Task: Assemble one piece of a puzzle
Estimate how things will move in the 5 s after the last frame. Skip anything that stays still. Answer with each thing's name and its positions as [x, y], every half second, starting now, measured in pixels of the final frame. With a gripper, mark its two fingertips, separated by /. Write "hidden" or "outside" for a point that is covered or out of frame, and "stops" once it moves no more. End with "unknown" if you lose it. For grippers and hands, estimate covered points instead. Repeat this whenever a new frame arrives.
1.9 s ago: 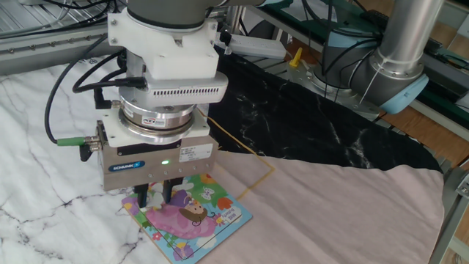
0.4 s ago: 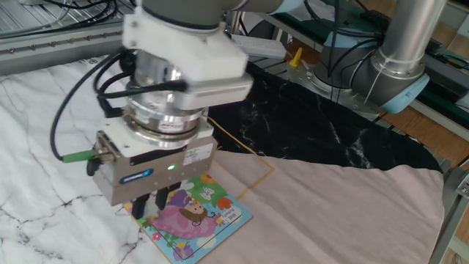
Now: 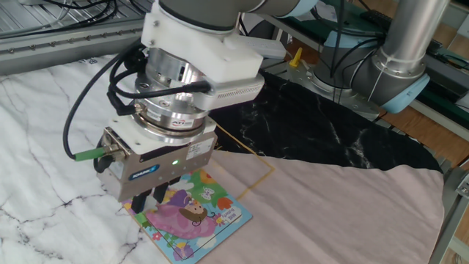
gripper: [148, 200]/[144, 202] [149, 200]/[145, 202] [154, 205]/[150, 207] [154, 203]/[150, 205] [144, 203]/[140, 206] [140, 216]/[138, 219] [150, 209]/[147, 215] [163, 192]/[155, 212] [166, 189]/[158, 210] [162, 181]/[149, 200] [144, 186]/[131, 191]

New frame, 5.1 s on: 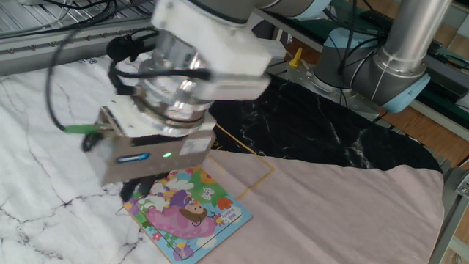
gripper: [138, 189]/[124, 192] [141, 193]/[94, 192] [180, 194]/[133, 193] [204, 196]/[157, 196] [218, 208]/[171, 209] [215, 215]/[168, 214] [214, 213]/[168, 210] [214, 210]/[170, 206] stops

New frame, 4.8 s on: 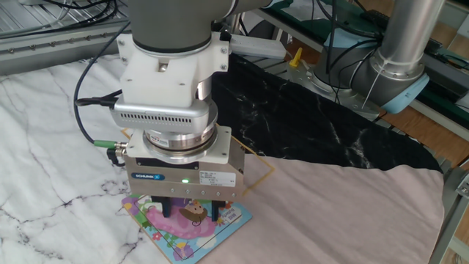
gripper: [215, 212]/[171, 208] [215, 210]/[172, 206] [216, 209]/[172, 205] [215, 208]/[172, 203] [215, 206]/[172, 201] [215, 204]/[172, 199] [214, 203]/[171, 197] [216, 200]/[173, 195] [214, 199]/[171, 194] [210, 199]/[168, 194] [208, 198]/[166, 193]

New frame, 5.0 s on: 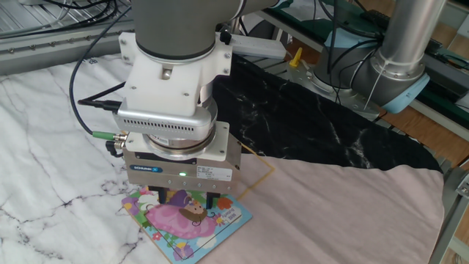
gripper: [208, 198]/[166, 193] [210, 199]/[168, 193] [206, 202]/[163, 197] [208, 209]/[163, 203] [207, 210]/[163, 205] [206, 210]/[162, 204] [207, 209]/[163, 204] [207, 208]/[163, 203] [206, 206]/[162, 200] [204, 202]/[160, 196] [202, 201]/[159, 194]

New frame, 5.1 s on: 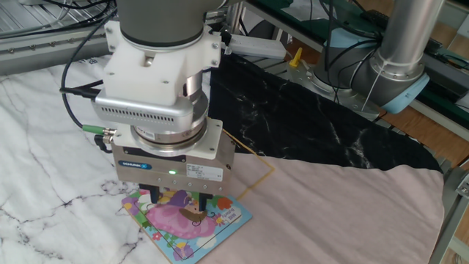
gripper: [202, 201]/[159, 194] [201, 201]/[158, 194] [204, 201]/[162, 194] [203, 203]/[161, 196] [203, 200]/[161, 193] [206, 187]/[163, 180] [187, 188]/[139, 177] [173, 183]/[127, 168] [175, 180]/[132, 162] [173, 173]/[142, 160] [160, 169]/[135, 156]

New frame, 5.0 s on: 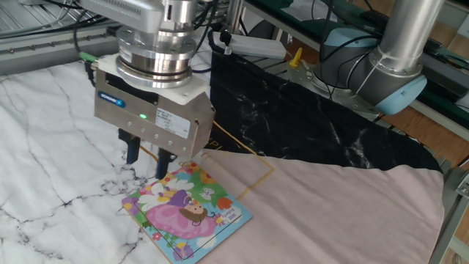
gripper: [159, 170]/[133, 157] [145, 184]/[118, 170] [138, 180]/[113, 164] [147, 178]/[123, 162] [139, 179]/[115, 163] [146, 189]/[122, 173] [182, 184]/[160, 169] [186, 171]/[165, 158] [186, 155]/[167, 142] [197, 163]/[166, 144] [203, 165]/[170, 147]

